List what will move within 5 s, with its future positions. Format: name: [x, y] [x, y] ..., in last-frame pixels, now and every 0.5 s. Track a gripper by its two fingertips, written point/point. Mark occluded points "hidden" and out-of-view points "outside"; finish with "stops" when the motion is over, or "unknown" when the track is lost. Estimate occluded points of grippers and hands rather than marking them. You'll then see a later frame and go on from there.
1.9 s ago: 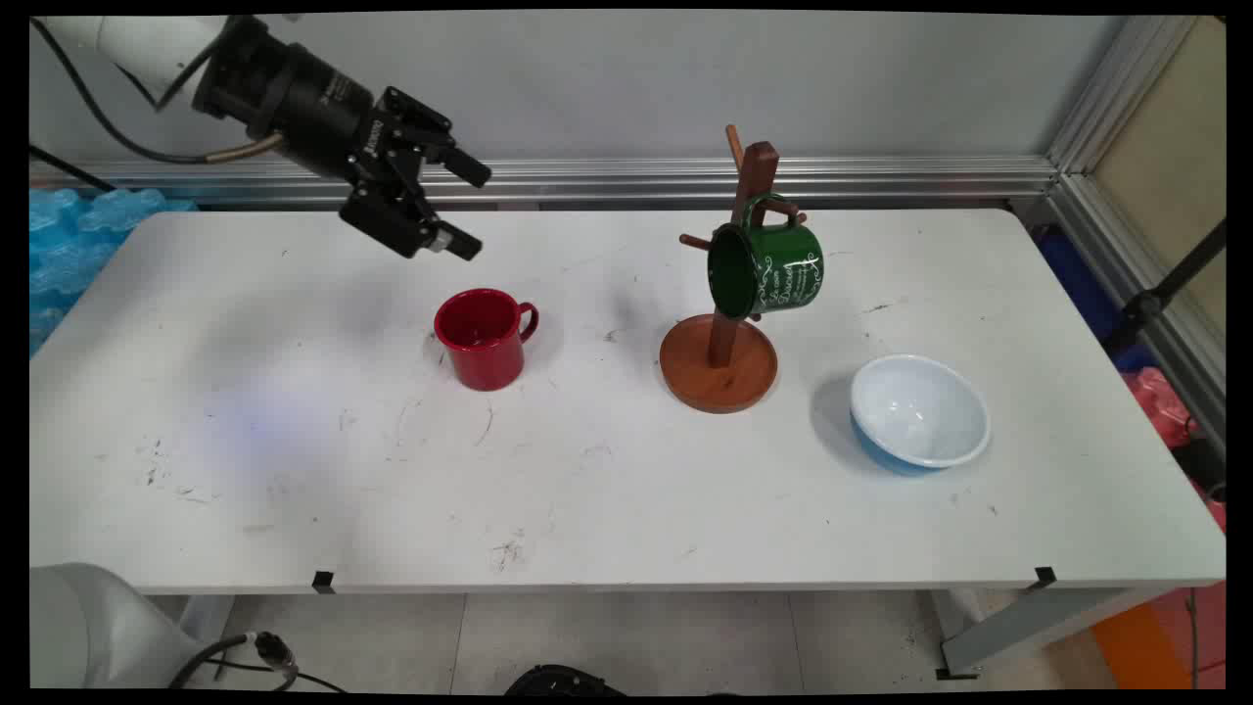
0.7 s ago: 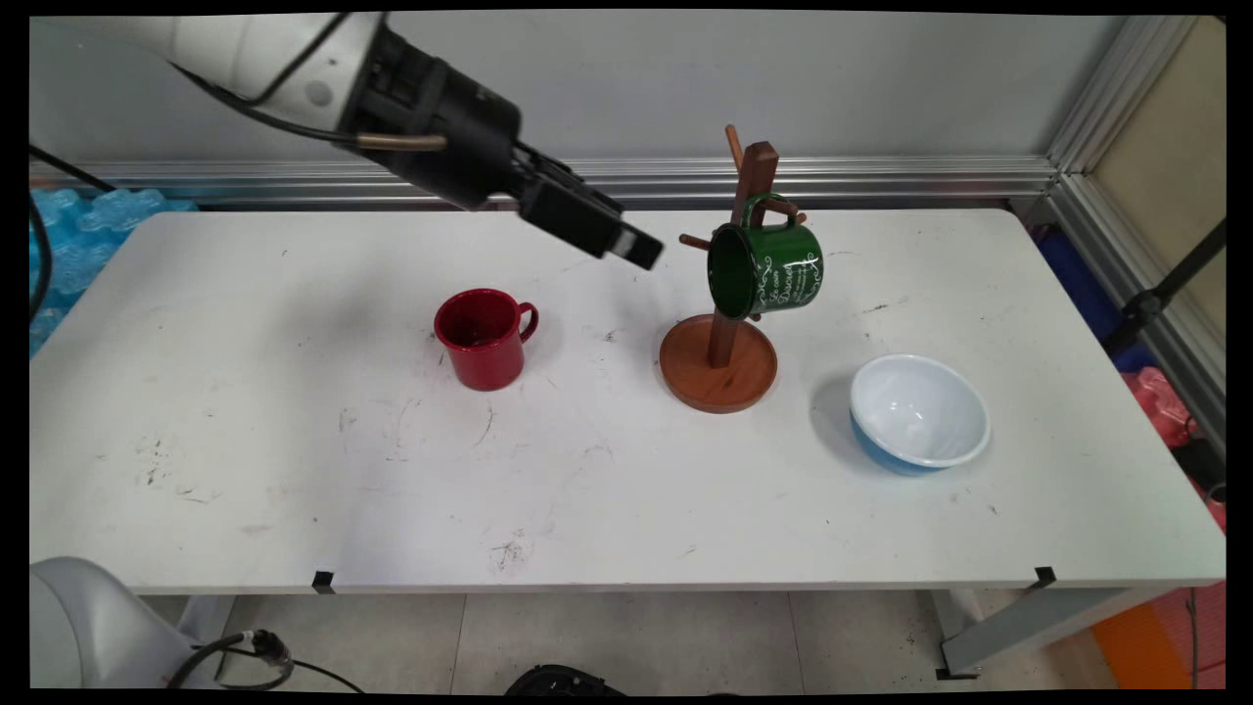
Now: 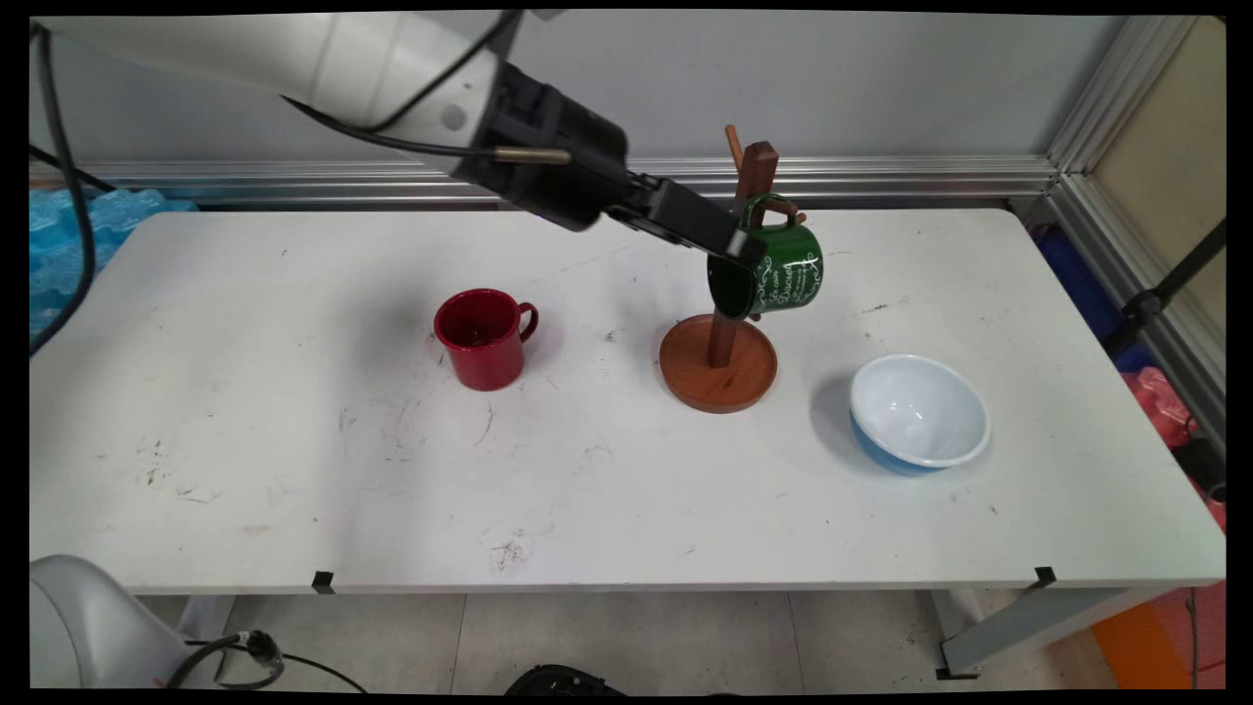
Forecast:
green mug: [765, 264] [765, 264] [765, 264] [766, 264] [767, 264] [767, 262] [768, 261] [775, 265] [791, 269] [807, 273] [808, 284]
robot gripper: [760, 259]/[740, 235] [791, 275]/[764, 245] [811, 286]/[779, 253] [813, 287]/[783, 255] [793, 270]/[783, 260] [787, 265]/[781, 258] [785, 264]/[781, 258] [793, 270]/[789, 264] [812, 278]/[807, 271] [830, 287]/[824, 279] [834, 303]/[828, 295]

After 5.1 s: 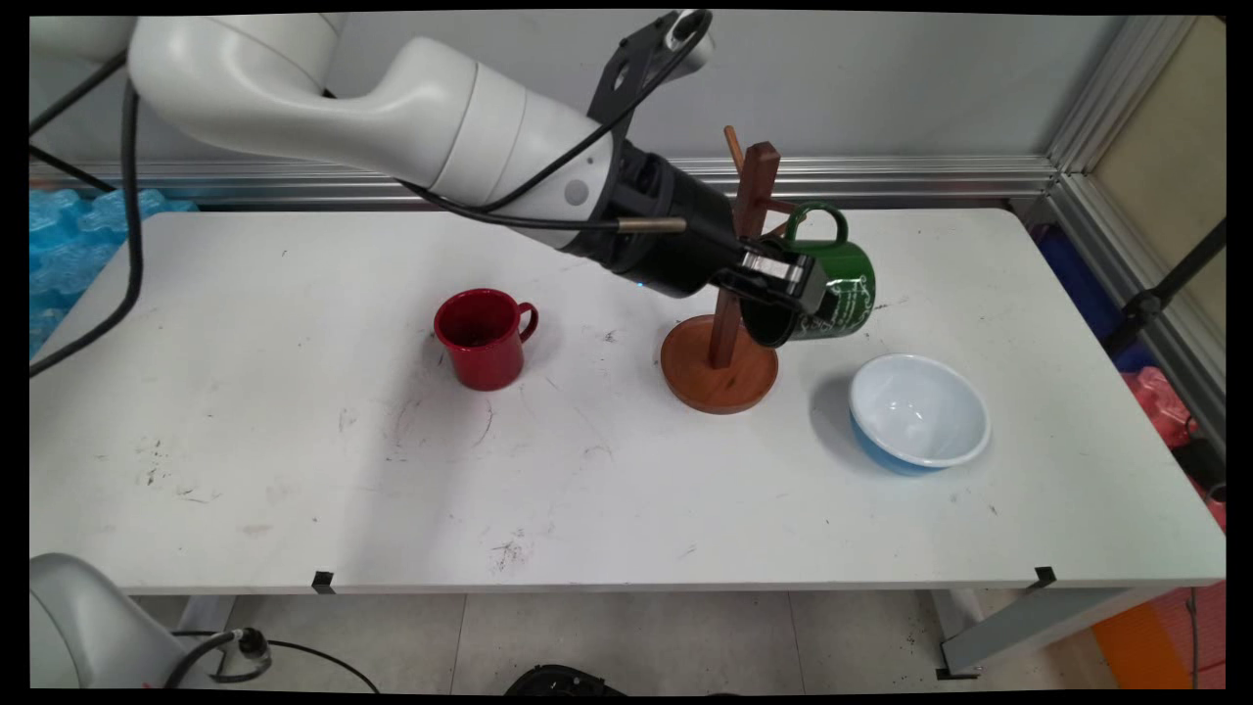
green mug: [809, 286] [744, 311] [654, 331] [569, 358] [485, 384] [416, 408] [410, 418] [417, 423] [416, 434] [415, 445] [418, 451]
robot gripper: [834, 305]/[828, 298] [759, 336]/[756, 329] [668, 360]/[666, 352] [582, 390]/[581, 381] [496, 419]/[496, 410] [424, 445]/[426, 435] [415, 455]/[417, 445] [427, 460]/[429, 451] [433, 471]/[435, 461] [436, 482]/[438, 473] [440, 488]/[442, 478]

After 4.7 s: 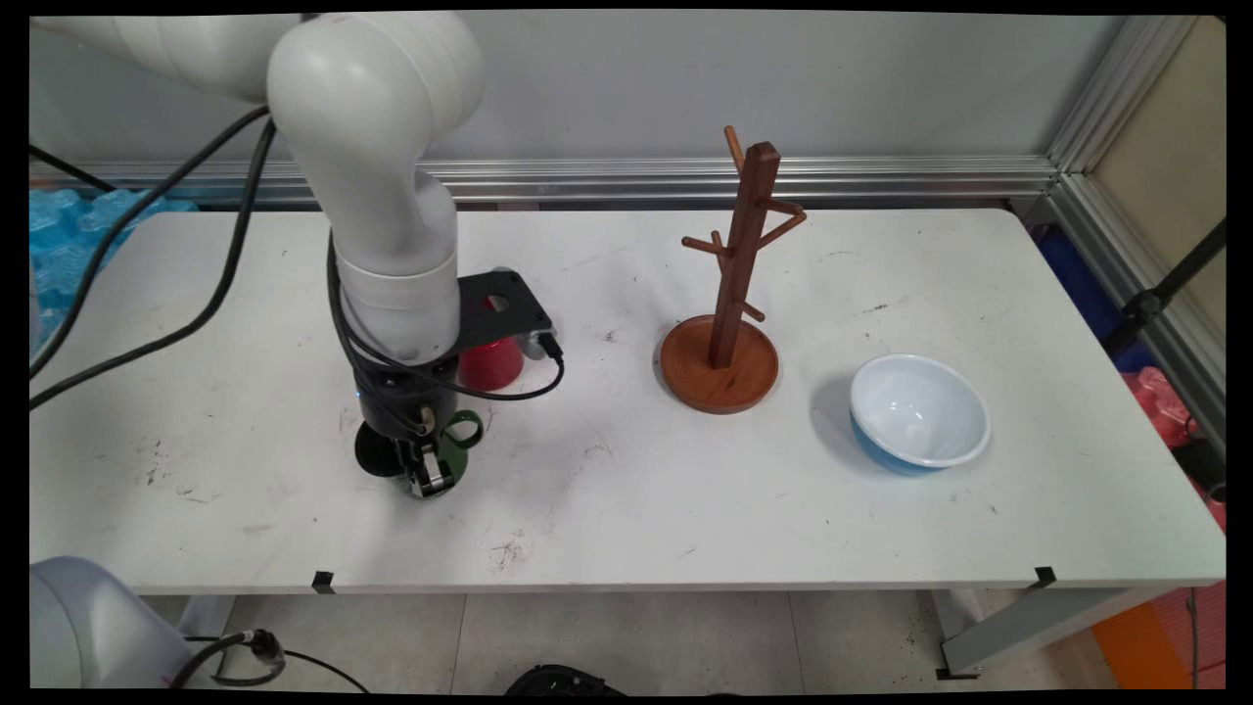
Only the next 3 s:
green mug: [415, 450] [421, 451] [426, 452] [431, 452] [433, 452] stops
robot gripper: [437, 488]/[439, 478] [443, 488]/[444, 478] [449, 488]/[450, 478] [455, 487]/[455, 477] [459, 486]/[459, 476] [465, 494]/[459, 470] [476, 507]/[458, 452]

